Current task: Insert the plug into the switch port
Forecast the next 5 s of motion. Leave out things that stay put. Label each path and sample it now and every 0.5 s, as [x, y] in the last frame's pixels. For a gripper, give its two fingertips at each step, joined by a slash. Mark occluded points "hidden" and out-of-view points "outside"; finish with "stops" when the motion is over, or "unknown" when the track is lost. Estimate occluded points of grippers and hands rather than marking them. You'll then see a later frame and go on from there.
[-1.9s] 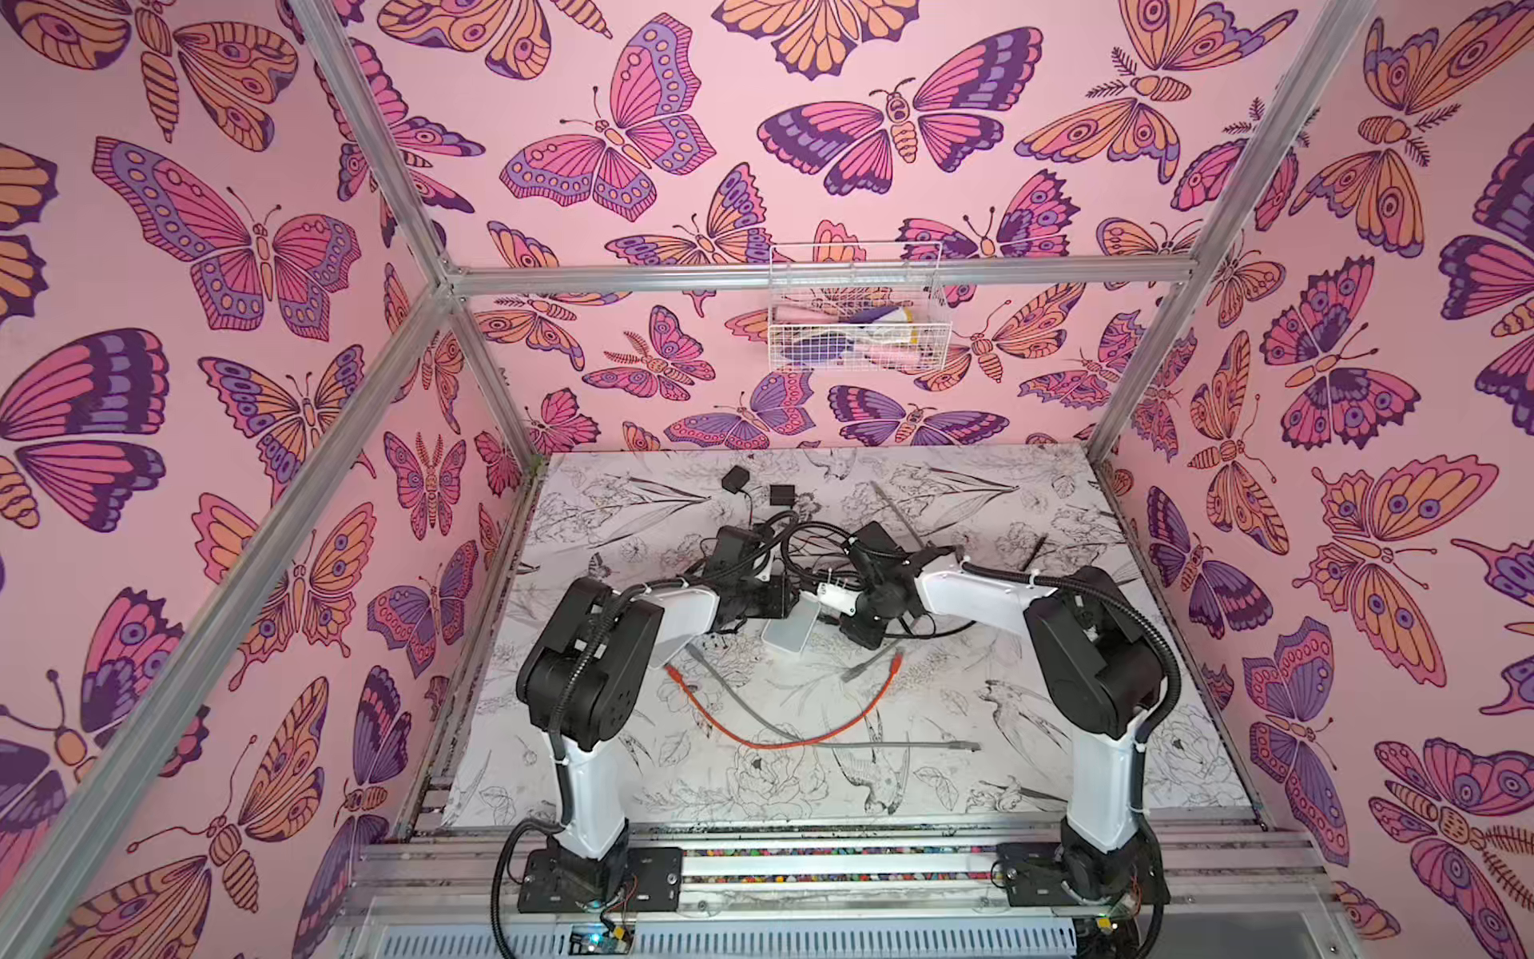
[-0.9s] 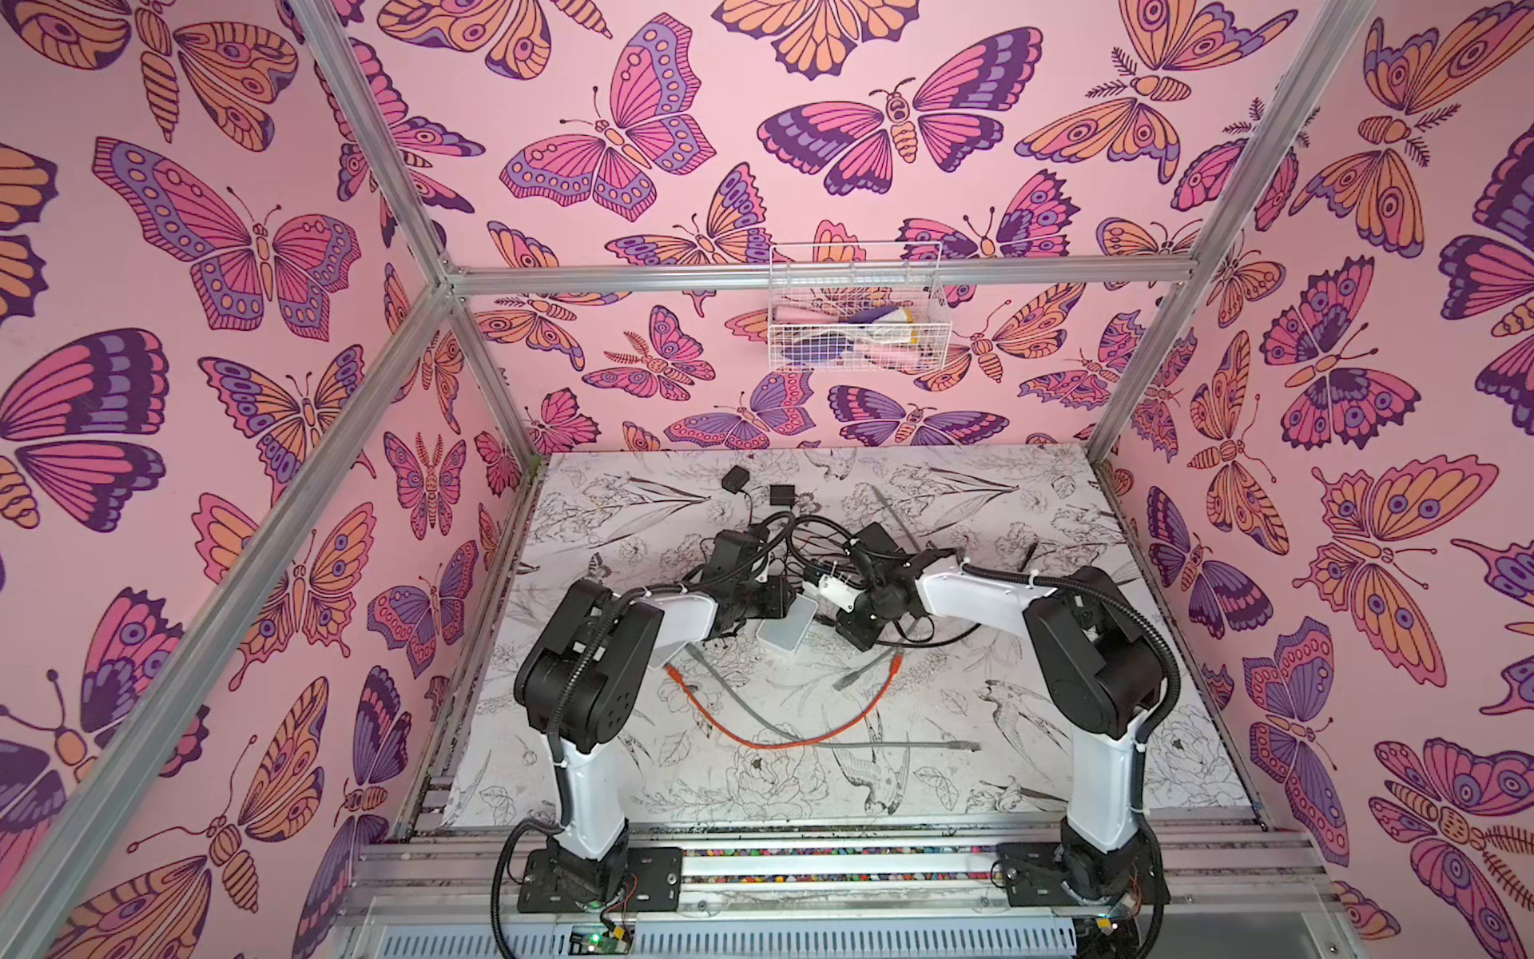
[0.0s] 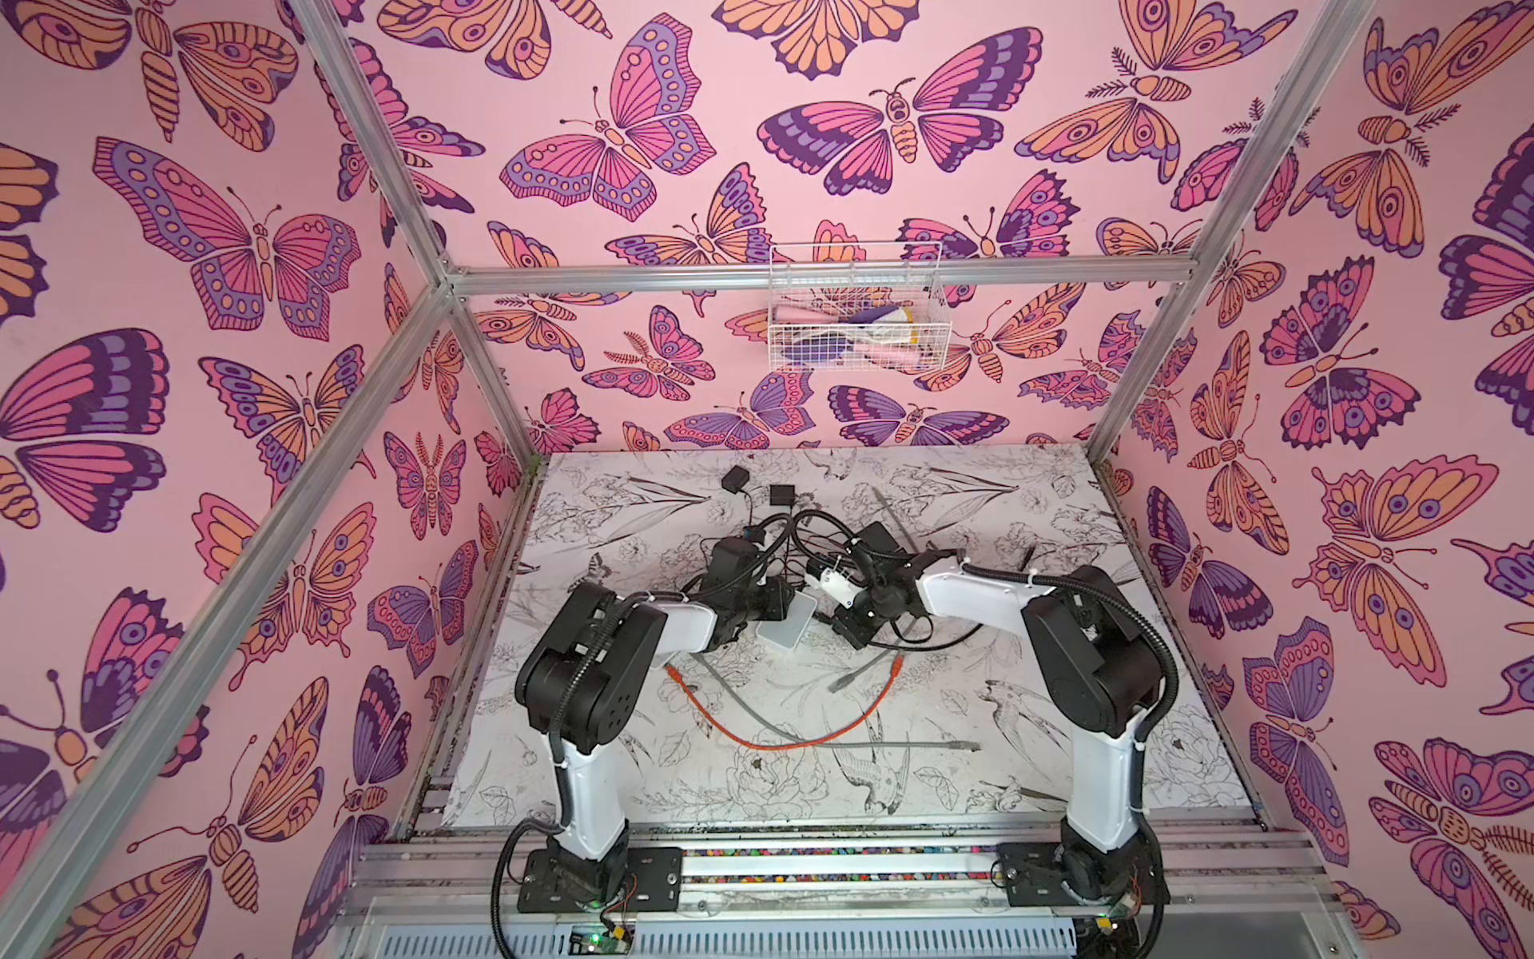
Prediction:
black network cable: [964, 631] [965, 631] [963, 625] [961, 621] [961, 621] [961, 621] [961, 621] [961, 621] [961, 621] [961, 621] [940, 579]
gray network cable: [916, 597] [916, 597] [916, 597] [916, 597] [916, 597] [916, 597] [923, 587] [923, 587] [923, 587] [923, 587] [952, 536]
robot's left gripper: [785, 597]/[799, 597] [784, 595]/[798, 595] [775, 602]/[789, 600] [804, 619]/[823, 623] [834, 671]/[860, 688] [844, 665]/[860, 678] [886, 626]/[886, 626] [853, 651]/[866, 659] [848, 678]/[863, 690] stops
robot's right gripper: [832, 629]/[833, 627] [832, 628]/[834, 627] [831, 610]/[842, 597] [849, 581]/[865, 565] [886, 595]/[908, 579] [898, 595]/[921, 579] [956, 561]/[988, 551] [1014, 548]/[1072, 552] [1000, 562]/[1053, 569] [998, 567]/[1051, 574] [1020, 556]/[1074, 566]

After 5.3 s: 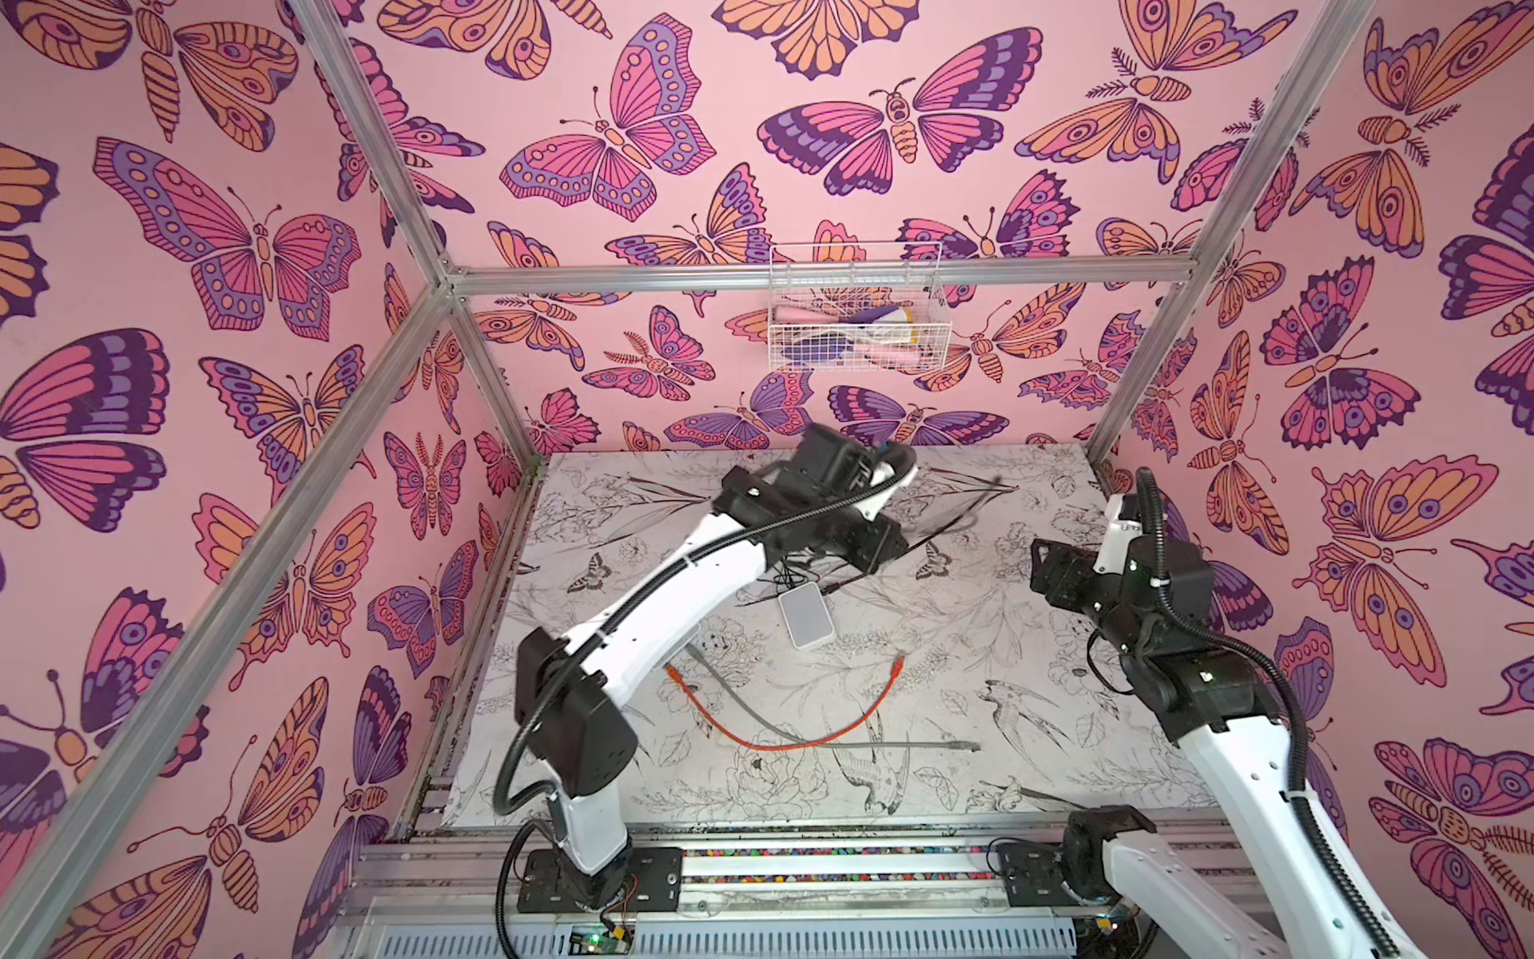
gray network cable: [978, 489] [1001, 531] [975, 582] [969, 617] [959, 638] [959, 643] [953, 657] [942, 679] stops
robot's left gripper: [904, 547]/[908, 549] [892, 602]/[896, 604] [878, 655]/[881, 656] [834, 670]/[836, 674] [827, 664]/[829, 668] [831, 669]/[833, 673] [806, 629]/[840, 684] [762, 608]/[790, 619] [819, 621]/[827, 625] stops
robot's right gripper: [1035, 544]/[1086, 558] [1016, 588]/[1065, 597] [960, 608]/[1006, 597] [929, 617]/[968, 586] [883, 675]/[905, 630] [865, 679]/[877, 640] [870, 670]/[871, 668] [895, 664]/[896, 662] [885, 650]/[886, 647] [875, 652]/[876, 650] [869, 659]/[870, 657]

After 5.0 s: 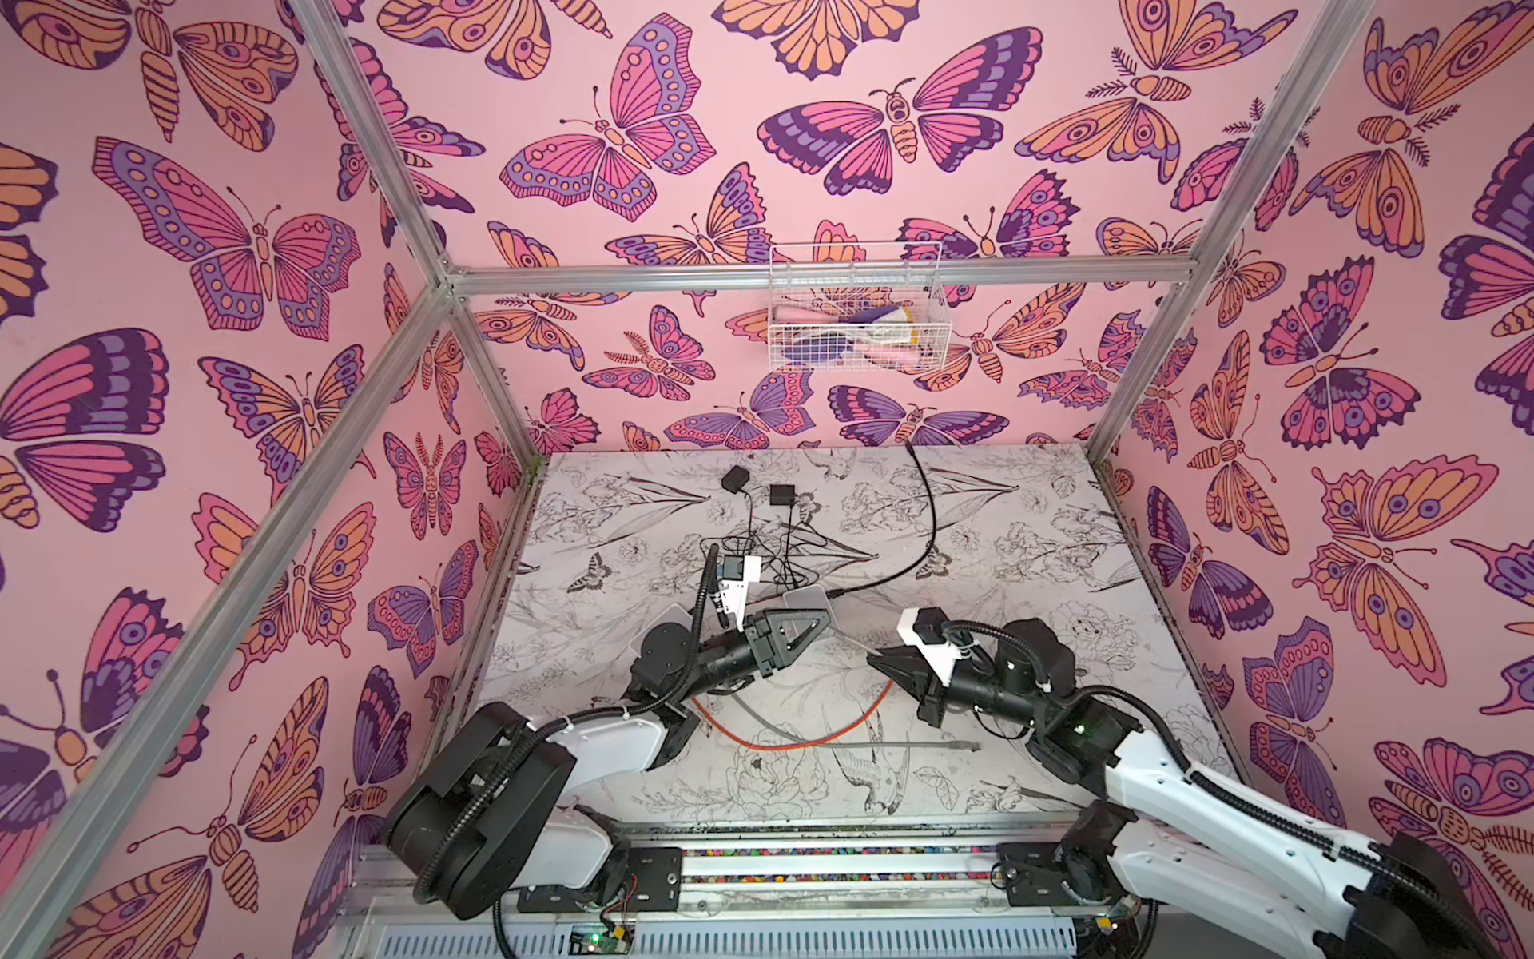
small white network switch: [813, 616] [813, 616] [813, 616] [813, 616] [813, 616] [813, 616] [813, 616] [813, 616] [813, 616] [795, 622] [777, 628]
black network cable: [928, 547] [928, 547] [928, 547] [928, 547] [928, 547] [928, 547] [928, 547] [928, 547] [928, 547] [922, 561] [916, 575]
gray network cable: [940, 683] [934, 696] [928, 712] [925, 717] [927, 716] [929, 715] [939, 702] [949, 686] [983, 647] [977, 655] [971, 662]
robot's left gripper: [827, 616]/[829, 617] [831, 621]/[831, 622] [827, 630]/[827, 633] [827, 633]/[826, 637] [828, 636]/[828, 641] [828, 641]/[828, 646] [830, 641]/[830, 645] [805, 609]/[818, 631] [765, 619]/[793, 621] [735, 631]/[764, 628] [709, 625]/[737, 622]
robot's right gripper: [869, 659]/[870, 656] [859, 669]/[872, 634] [857, 681]/[864, 649] [855, 682]/[860, 656] [841, 675]/[843, 656] [838, 680]/[840, 664] [839, 679]/[840, 678] [865, 624]/[866, 621] [877, 599]/[879, 597] [845, 622]/[846, 620] [809, 647]/[810, 646]

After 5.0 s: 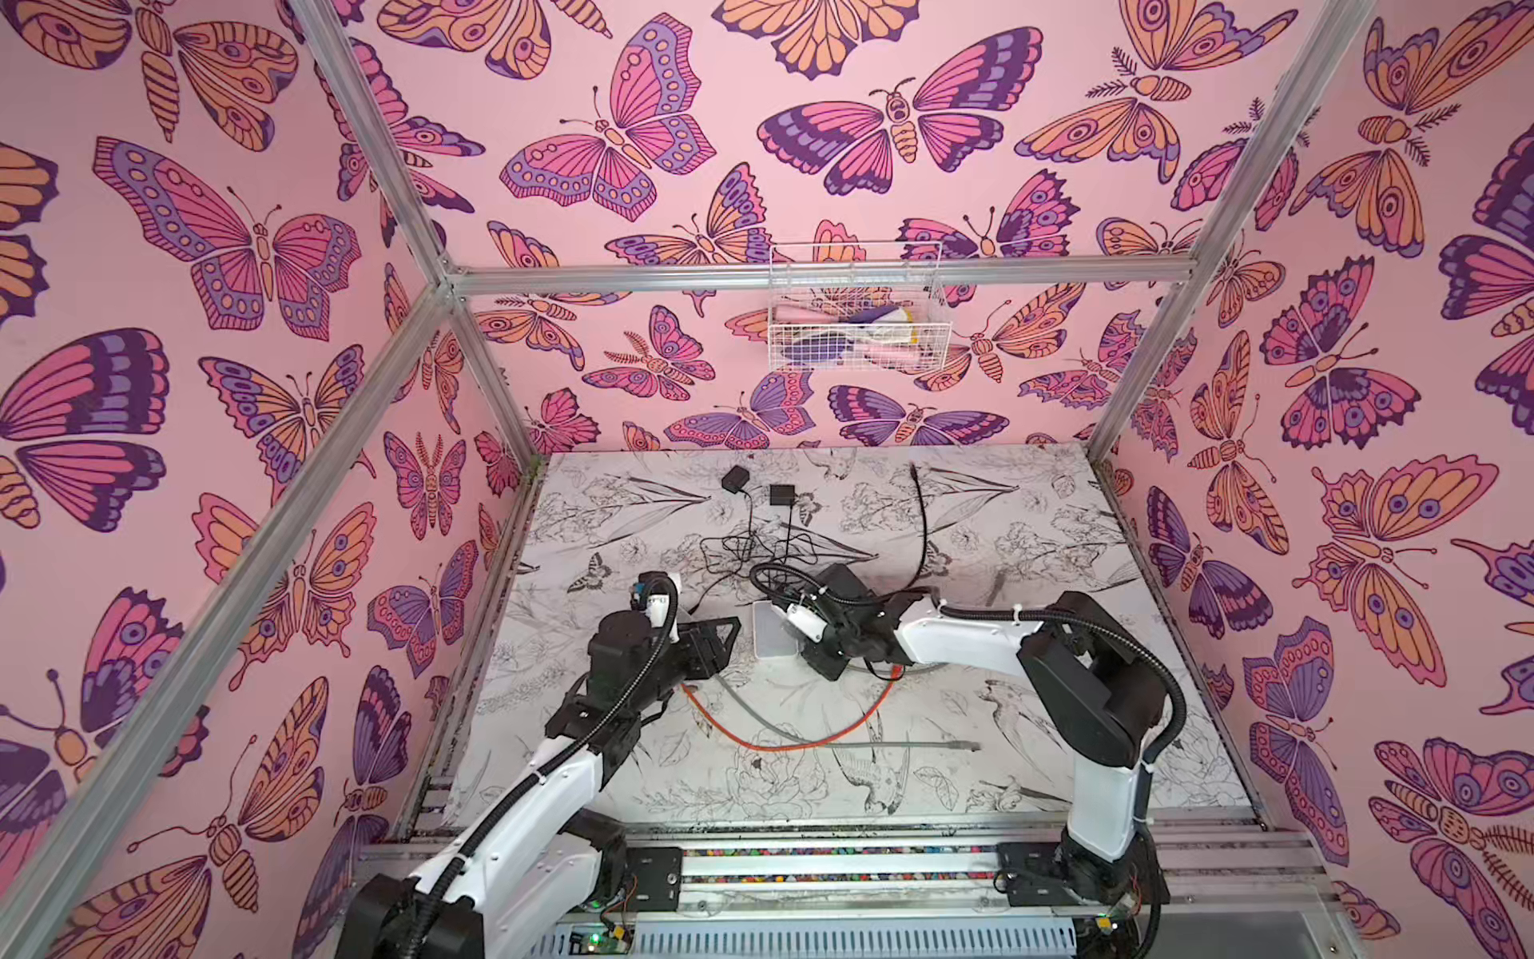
black network cable: [916, 575] [920, 578] [924, 580] [928, 583] [949, 628] stops
robot's left gripper: [709, 625]/[737, 622] [722, 644]/[749, 639] [744, 633]/[768, 628] [769, 613]/[789, 610] [774, 610]/[794, 608] [767, 618]/[787, 617] stops

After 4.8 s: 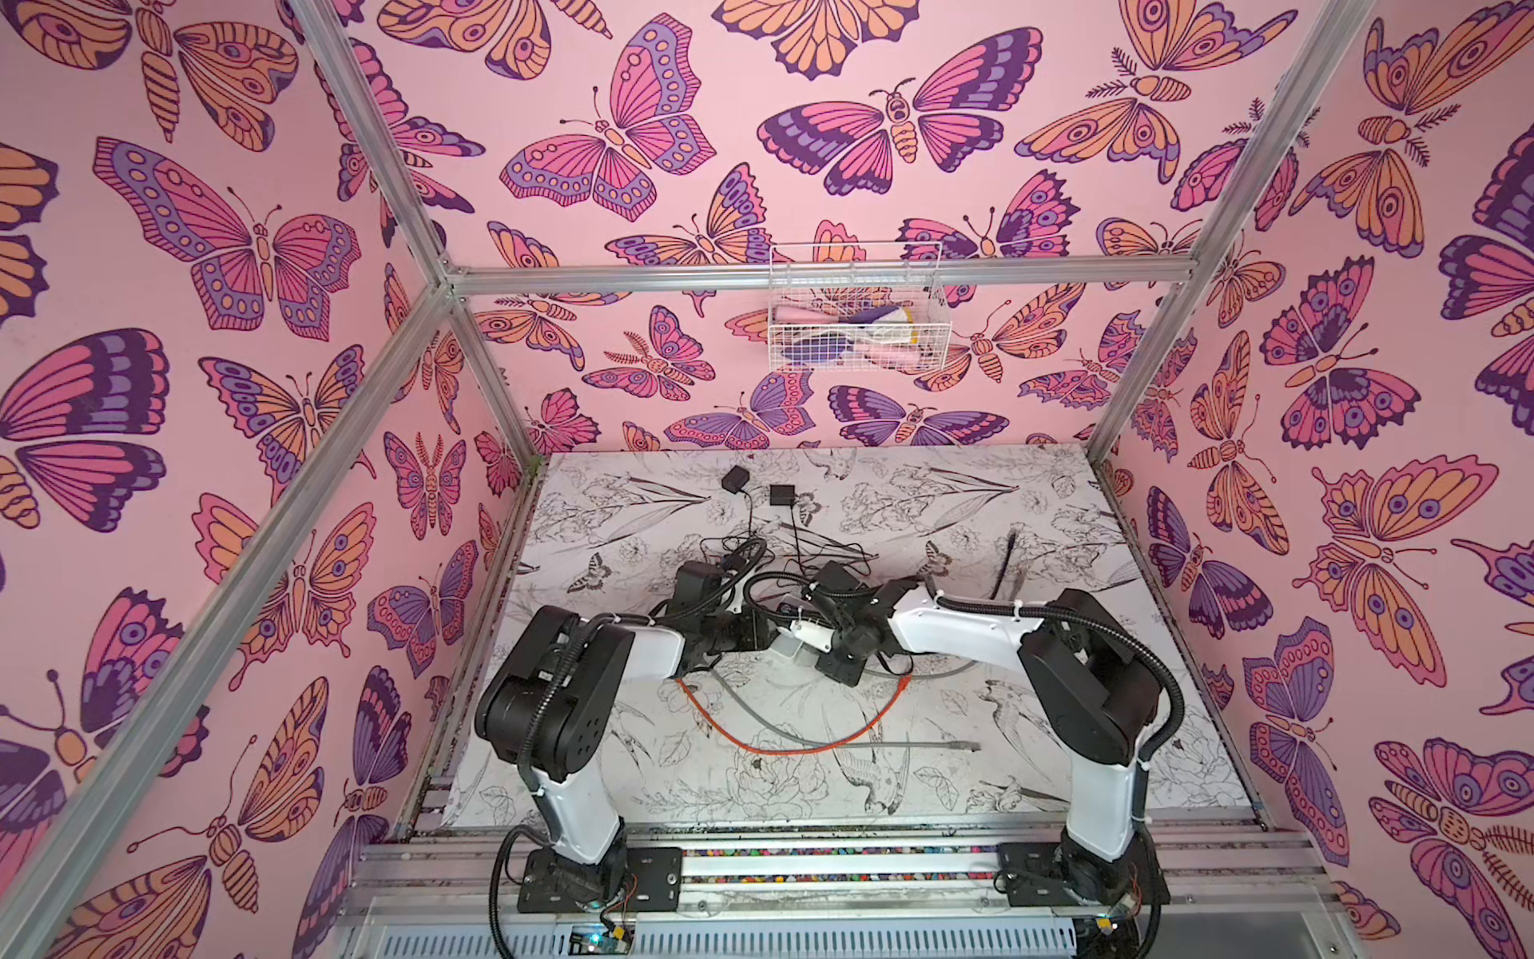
robot's left gripper: [769, 628]/[787, 627] [771, 629]/[788, 629] [772, 633]/[789, 634] [772, 638]/[789, 639] [768, 628]/[789, 628] [768, 631]/[788, 631] [757, 607]/[777, 604] [780, 623]/[799, 623] [738, 604]/[760, 602] [761, 626]/[780, 625] [773, 618]/[790, 620]

